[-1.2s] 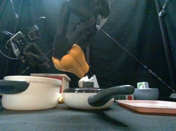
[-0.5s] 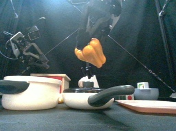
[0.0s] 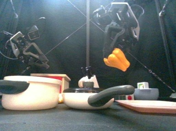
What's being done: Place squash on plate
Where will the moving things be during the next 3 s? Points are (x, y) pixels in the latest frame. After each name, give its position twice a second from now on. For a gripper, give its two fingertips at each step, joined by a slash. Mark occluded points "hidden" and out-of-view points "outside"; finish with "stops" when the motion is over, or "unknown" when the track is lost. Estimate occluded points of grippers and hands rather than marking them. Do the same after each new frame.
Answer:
orange bell pepper: (117, 60) (131, 67) (140, 75) (143, 82) (144, 88) (145, 94) (145, 97)
robot's right gripper: (102, 50)/(109, 59) (118, 59)/(127, 66) (125, 66)/(134, 71) (126, 77)/(136, 79) (130, 87)/(140, 85) (128, 88)/(140, 85) (127, 88)/(140, 85)

